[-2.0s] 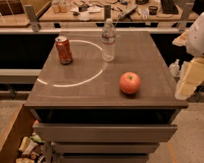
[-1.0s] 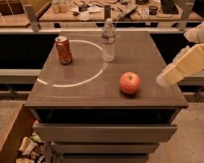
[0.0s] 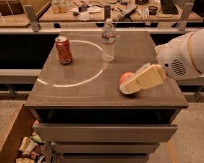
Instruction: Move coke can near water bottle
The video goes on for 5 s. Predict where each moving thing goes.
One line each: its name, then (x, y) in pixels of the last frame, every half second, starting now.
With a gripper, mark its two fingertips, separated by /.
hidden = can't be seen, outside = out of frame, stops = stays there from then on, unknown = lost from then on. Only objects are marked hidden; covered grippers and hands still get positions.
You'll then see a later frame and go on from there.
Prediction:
robot gripper: (122, 90)/(156, 48) (108, 93)/(145, 55) (92, 91)/(131, 58) (76, 84)/(116, 55) (61, 81)/(100, 54) (56, 79)/(95, 54) (54, 78)/(93, 53) (50, 71)/(89, 48) (47, 67)/(84, 46) (44, 65)/(78, 45) (47, 60)/(72, 46)

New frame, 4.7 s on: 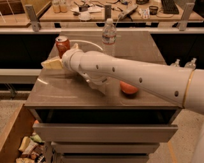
red coke can: (64, 50) (61, 50) (62, 49) (65, 48) (73, 51) (78, 52) (83, 50) (84, 51) (86, 52) (85, 54) (87, 55)
robot gripper: (43, 64)/(76, 45) (48, 58)/(69, 46) (53, 54)/(69, 46) (57, 52)/(72, 46) (65, 54)/(81, 48) (70, 56)/(87, 48) (75, 53)/(91, 46) (77, 55)/(93, 47) (78, 56)/(94, 48) (71, 60)/(103, 48) (69, 62)/(110, 48)

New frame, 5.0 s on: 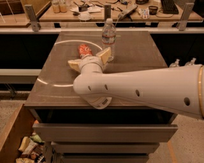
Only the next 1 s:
red coke can: (87, 55) (81, 56) (79, 56)
robot gripper: (69, 62)/(110, 48) (69, 58)/(112, 42) (72, 50)/(119, 32)

